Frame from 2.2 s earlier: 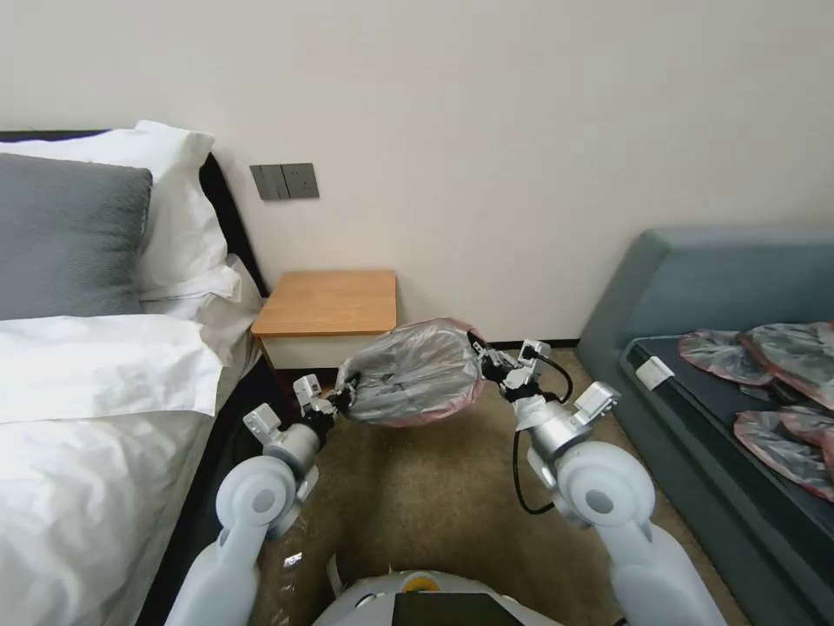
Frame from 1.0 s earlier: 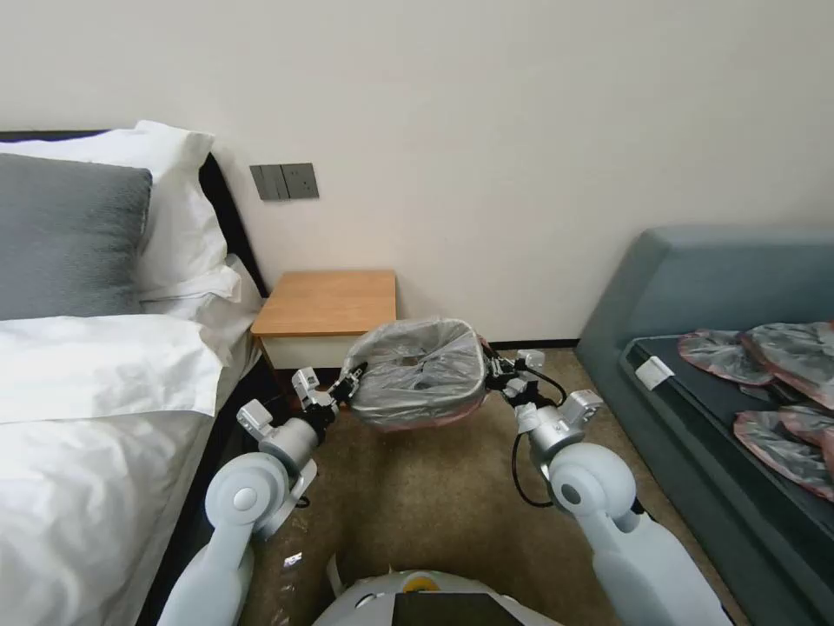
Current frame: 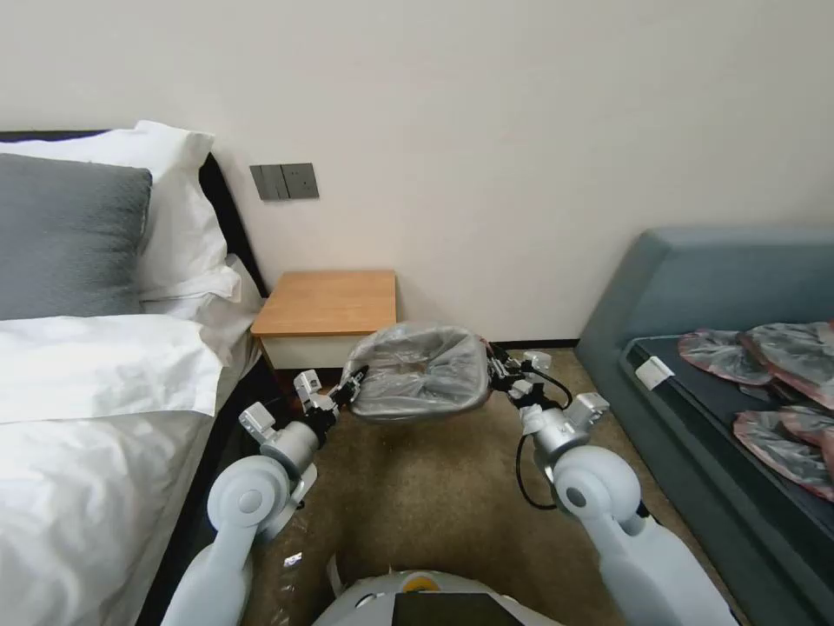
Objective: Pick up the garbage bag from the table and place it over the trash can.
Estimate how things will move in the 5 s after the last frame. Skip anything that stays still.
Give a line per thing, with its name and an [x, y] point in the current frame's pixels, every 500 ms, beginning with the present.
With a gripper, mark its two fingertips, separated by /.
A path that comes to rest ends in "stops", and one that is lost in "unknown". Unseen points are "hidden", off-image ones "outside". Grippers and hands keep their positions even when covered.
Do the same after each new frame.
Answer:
robot's right gripper: [490, 345]/[478, 345] [499, 350]/[470, 346] [501, 353]/[474, 338] [490, 352]/[468, 334] [485, 357]/[463, 340] [479, 352]/[460, 334] [473, 350]/[462, 326] [478, 350]/[465, 327] [483, 345]/[473, 321] [490, 322]/[469, 305] [413, 337]/[384, 348]

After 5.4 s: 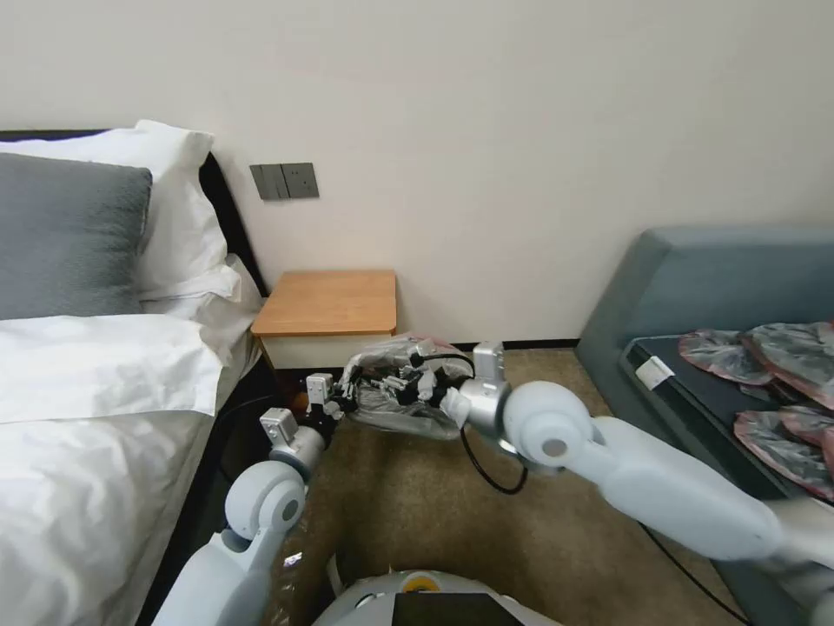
translucent gray garbage bag: [407, 386] [404, 382] [407, 378] [411, 383] [416, 388] [420, 390] stops
pale green trash can: [404, 390] [403, 386] [404, 383] [409, 388] [413, 392] [417, 394] stops
robot's right gripper: [374, 370]/[363, 377] [370, 372]/[370, 372] [377, 383]/[376, 383] [388, 389]/[387, 389] [388, 394]/[388, 394] [392, 395]/[392, 395] stops

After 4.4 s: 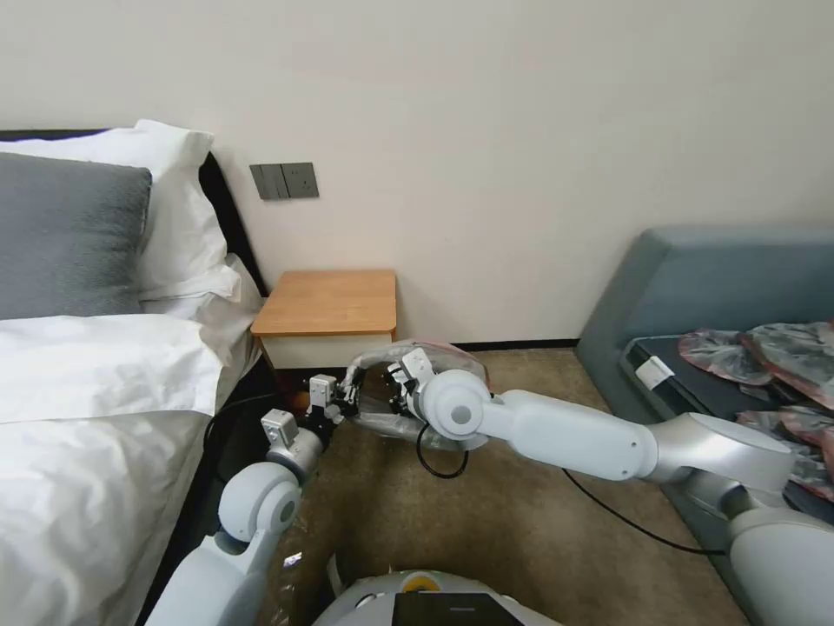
translucent gray garbage bag: [420, 394] [421, 393] [418, 396] [408, 404] [395, 408] [394, 419] [395, 429] [399, 438] [403, 447] stops
pale green trash can: [417, 396] [418, 396] [415, 399] [406, 406] [395, 412] [394, 423] [395, 433] [399, 442] [403, 451] stops
robot's left gripper: [363, 370]/[364, 370] [366, 366]/[368, 366] [364, 370]/[365, 370] [356, 383]/[357, 383] [344, 395]/[345, 395] [341, 412]/[342, 412] [342, 418]/[343, 418] [349, 432]/[350, 432] [356, 442]/[357, 441] stops
robot's right gripper: [394, 396]/[394, 396] [397, 398]/[397, 398] [392, 396]/[392, 396] [377, 381]/[377, 381] [427, 345]/[425, 346] [481, 343]/[456, 354] [525, 365]/[476, 374] [545, 376]/[490, 383] [543, 382]/[488, 389] [543, 387]/[488, 392] [541, 390]/[486, 394]

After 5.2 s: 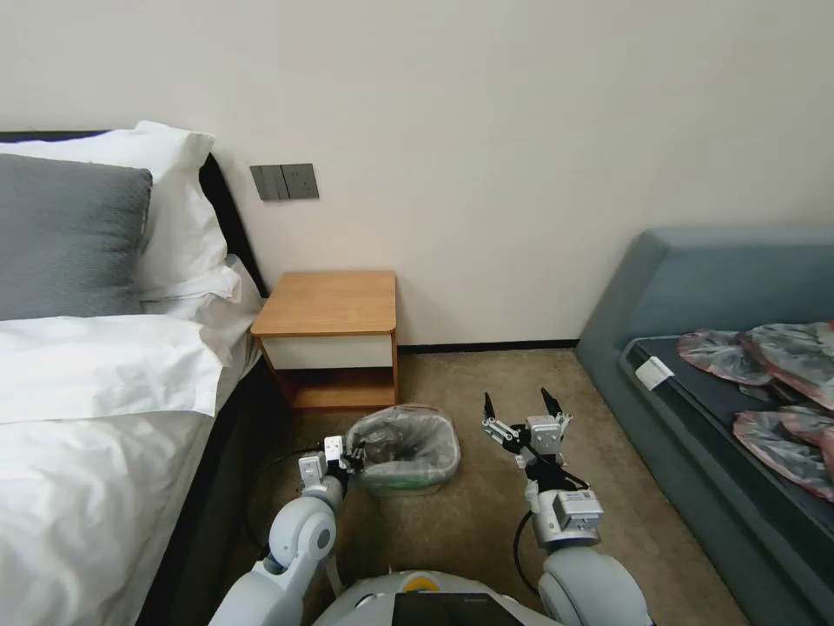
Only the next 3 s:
robot's left gripper: [352, 444]/[365, 442] [339, 441]/[371, 435] [315, 409]/[355, 404] [294, 384]/[340, 385] [269, 401]/[320, 401] [267, 427]/[319, 424] [269, 428]/[321, 425]
robot's right gripper: [541, 391]/[486, 395] [541, 393]/[486, 397] [552, 398]/[496, 400] [577, 415]/[519, 414] [589, 424]/[528, 422] stops

